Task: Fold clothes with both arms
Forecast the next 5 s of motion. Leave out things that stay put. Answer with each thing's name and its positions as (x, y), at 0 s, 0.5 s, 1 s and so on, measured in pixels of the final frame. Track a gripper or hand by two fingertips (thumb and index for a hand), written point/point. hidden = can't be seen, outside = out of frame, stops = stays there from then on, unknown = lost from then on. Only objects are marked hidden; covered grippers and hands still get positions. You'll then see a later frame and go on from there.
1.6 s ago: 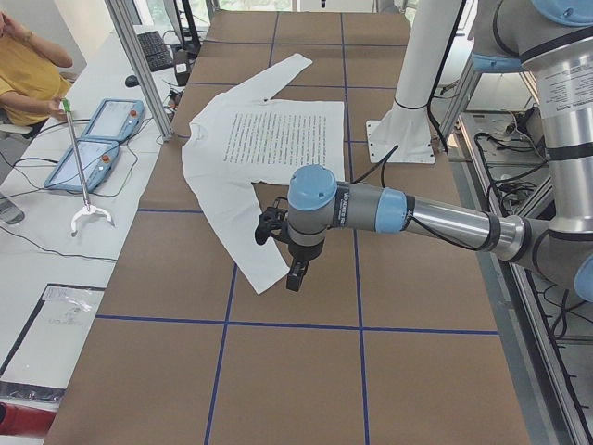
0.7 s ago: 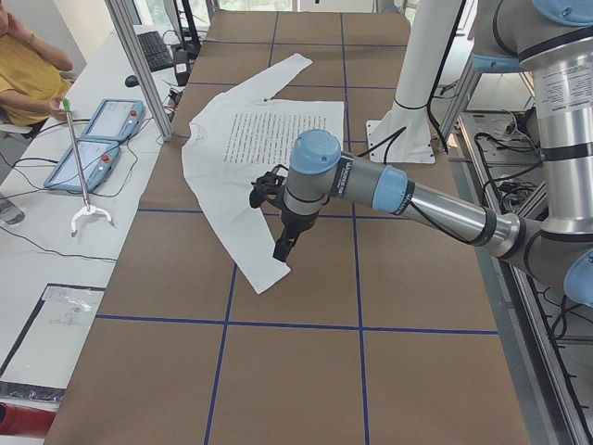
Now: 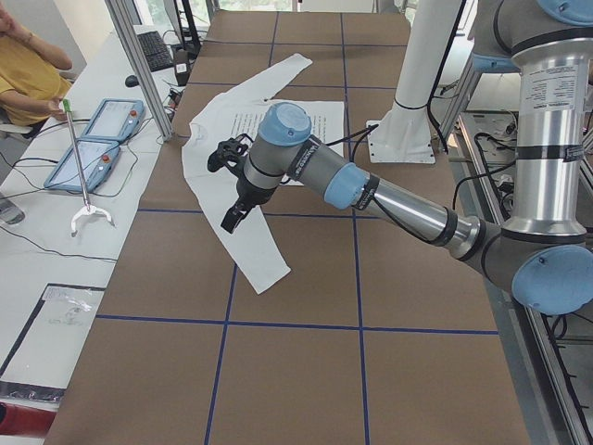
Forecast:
hand on the left: (64, 108)/(69, 115) (57, 99)/(64, 105) (51, 90)/(59, 95) outside outside outside outside (8, 53)/(11, 57) (29, 31)/(34, 27) stops
hand on the right: (4, 21)/(1, 13) (11, 21)/(10, 13) (18, 21)/(19, 12) (33, 21)/(36, 13) (51, 20)/(57, 15) (52, 21)/(57, 16) (47, 22)/(51, 16) (41, 24)/(43, 17) (30, 31)/(28, 25) stops
robot's right gripper: (299, 5)/outside (291, 31)/(291, 25) (292, 53)/(293, 48) (295, 56)/(296, 52) (296, 57)/(296, 53) (296, 59)/(297, 56) (297, 58)/(297, 57) (293, 52)/(293, 51) (273, 40)/(273, 39) (246, 46)/(247, 46) (226, 78)/(226, 78)

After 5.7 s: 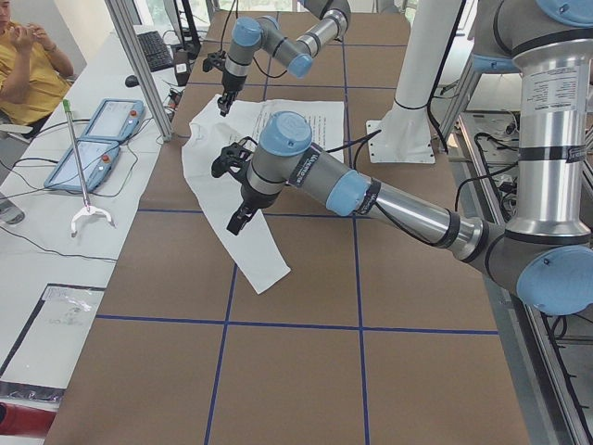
hand on the left: (25, 31)/(30, 26) (23, 30)/(26, 25) (28, 32)/(29, 27) (34, 35)/(33, 29) (40, 37)/(37, 31) (40, 39)/(38, 32) (39, 38)/(37, 32) (34, 33)/(35, 27) (30, 28)/(33, 22) stops
hand on the right: (27, 31)/(22, 26) (25, 30)/(20, 25) (28, 27)/(25, 22) (32, 24)/(31, 18) (35, 20)/(37, 14) (35, 21)/(36, 14) (34, 21)/(35, 15) (32, 22)/(33, 16) stops
robot's left gripper: (235, 231)/(256, 206) (234, 233)/(254, 208) (227, 217)/(250, 195) (241, 230)/(262, 209) (253, 257)/(272, 237) (266, 271)/(284, 253) (275, 272)/(293, 255) (278, 275)/(293, 261) (282, 272)/(288, 266) (282, 258)/(282, 258) (249, 211)/(250, 211)
robot's right gripper: (223, 116)/(225, 114) (215, 117)/(225, 107) (211, 89)/(221, 77) (227, 57)/(231, 46) (249, 27)/(248, 17) (266, 17)/(264, 9) (270, 16)/(268, 8) stops

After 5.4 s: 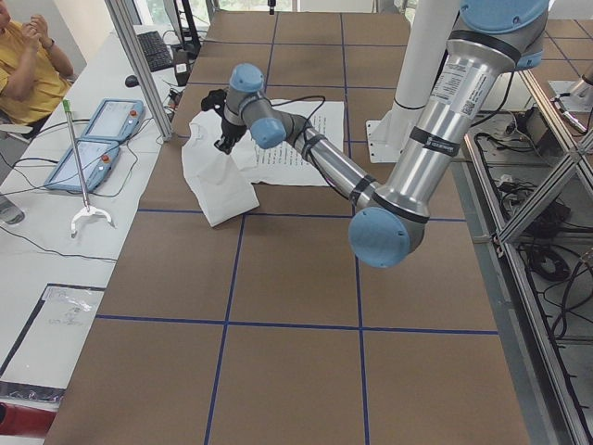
robot's left gripper: (227, 152)/(227, 152) (230, 90)/(230, 89) (249, 86)/(249, 86) (270, 98)/(275, 90) (269, 100)/(280, 87) (251, 110)/(266, 98) (234, 116)/(253, 106) (237, 106)/(258, 97) (241, 104)/(262, 95) stops
robot's right gripper: (272, 16)/(270, 8) (273, 15)/(271, 7) (273, 15)/(272, 7) (273, 15)/(272, 7) (272, 19)/(270, 11) (266, 40)/(265, 32) (262, 68)/(262, 58) (260, 98)/(261, 86) (252, 117)/(253, 106) (245, 125)/(247, 120) (247, 129)/(249, 123)

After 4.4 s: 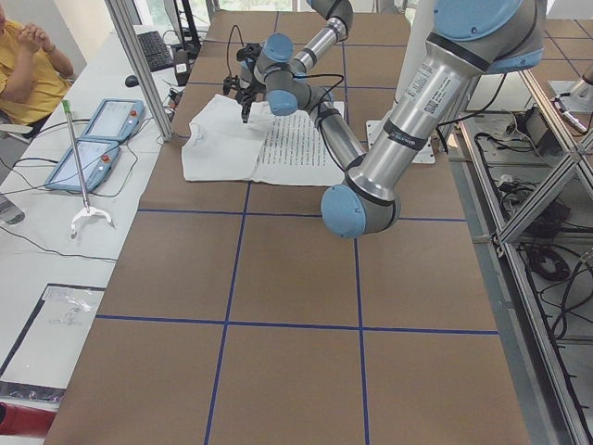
hand on the left: (29, 31)/(34, 26) (34, 30)/(40, 26) (37, 31)/(43, 27) (38, 33)/(44, 29) (38, 35)/(45, 31) (38, 36)/(45, 32) (37, 35)/(43, 31) stops
robot's left gripper: (242, 104)/(262, 95) (242, 104)/(262, 95) (242, 104)/(262, 95) (242, 104)/(262, 95) (241, 106)/(262, 97) (241, 107)/(262, 98) (243, 117)/(262, 107) (258, 141)/(273, 124) (302, 162)/(309, 143) (337, 182)/(337, 164) (349, 187)/(348, 171)
robot's right gripper: (245, 124)/(247, 118) (247, 128)/(249, 122) (249, 130)/(250, 125) (250, 125)/(250, 125) (252, 110)/(252, 110) (253, 99)/(253, 96) (251, 95)/(252, 84) (279, 78)/(281, 70) (318, 77)/(320, 70) (332, 80)/(334, 73) (333, 81)/(335, 73)

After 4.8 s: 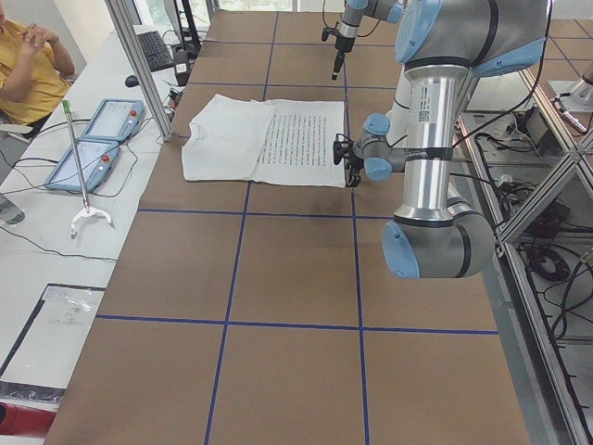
hand on the left: (34, 34)/(40, 30) (34, 35)/(40, 30) (34, 36)/(41, 31) (34, 36)/(41, 31) (34, 36)/(41, 31) (34, 35)/(41, 31) (35, 35)/(41, 31) (38, 36)/(45, 33) (53, 47)/(60, 47) (67, 57)/(75, 61) (81, 67)/(89, 74)
hand on the right: (30, 32)/(24, 28) (30, 32)/(24, 29) (30, 32)/(24, 29) (30, 32)/(24, 29) (30, 32)/(24, 29) (30, 32)/(24, 29) (30, 32)/(24, 29) (29, 32)/(23, 28) (24, 28)/(19, 23) (20, 25)/(15, 18) (16, 21)/(11, 14)
robot's left gripper: (347, 186)/(346, 169) (347, 186)/(348, 173) (344, 185)/(346, 173) (342, 185)/(343, 174) (341, 187)/(342, 176) (340, 183)/(341, 179) (338, 165)/(338, 164) (337, 144)/(337, 143) stops
robot's right gripper: (333, 81)/(335, 73) (333, 81)/(335, 73) (333, 81)/(335, 74) (333, 81)/(335, 74) (333, 82)/(335, 74) (333, 82)/(335, 74) (333, 82)/(334, 75) (334, 90)/(335, 84) (336, 99)/(337, 94) (338, 102)/(339, 97) (341, 104)/(341, 100)

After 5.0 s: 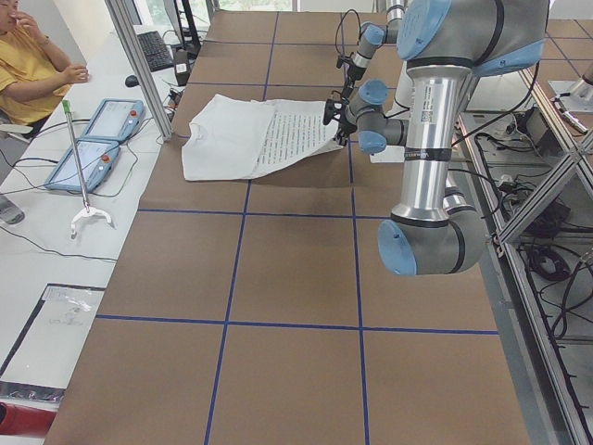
robot's left gripper: (335, 140)/(335, 139) (335, 140)/(335, 140) (335, 140)/(335, 140) (337, 136)/(337, 135) (340, 116)/(340, 115) (303, 114)/(304, 114) (259, 119)/(259, 119) (231, 132)/(232, 132) (218, 148)/(219, 147) (214, 159)/(214, 158) (219, 162)/(227, 150)
robot's right gripper: (341, 104)/(341, 100) (341, 106)/(341, 102) (340, 105)/(340, 104) (344, 85)/(344, 85) (345, 55)/(345, 54) (321, 44)/(321, 44) (283, 45)/(283, 45) (251, 63)/(251, 63) (237, 76)/(237, 75) (233, 76)/(234, 76) (231, 80)/(235, 72)

